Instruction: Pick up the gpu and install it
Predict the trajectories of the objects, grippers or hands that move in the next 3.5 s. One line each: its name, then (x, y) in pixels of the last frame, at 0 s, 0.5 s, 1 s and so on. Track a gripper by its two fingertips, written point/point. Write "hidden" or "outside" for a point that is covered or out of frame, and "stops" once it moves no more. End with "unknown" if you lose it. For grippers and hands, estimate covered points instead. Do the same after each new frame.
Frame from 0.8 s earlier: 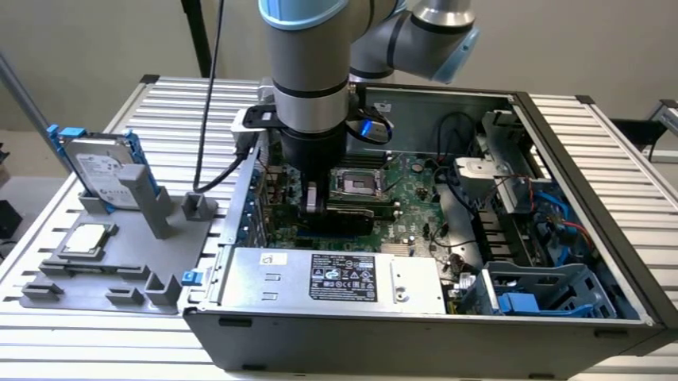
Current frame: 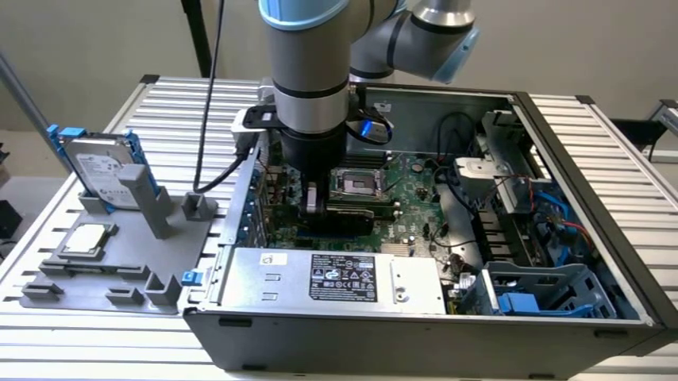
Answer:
gripper: (320, 216)/(319, 226) (320, 217)/(319, 227) (320, 218)/(319, 227) (320, 218)/(319, 227) (320, 216)/(319, 228) (320, 211)/(319, 225) (320, 202)/(319, 215) (320, 195)/(319, 205)

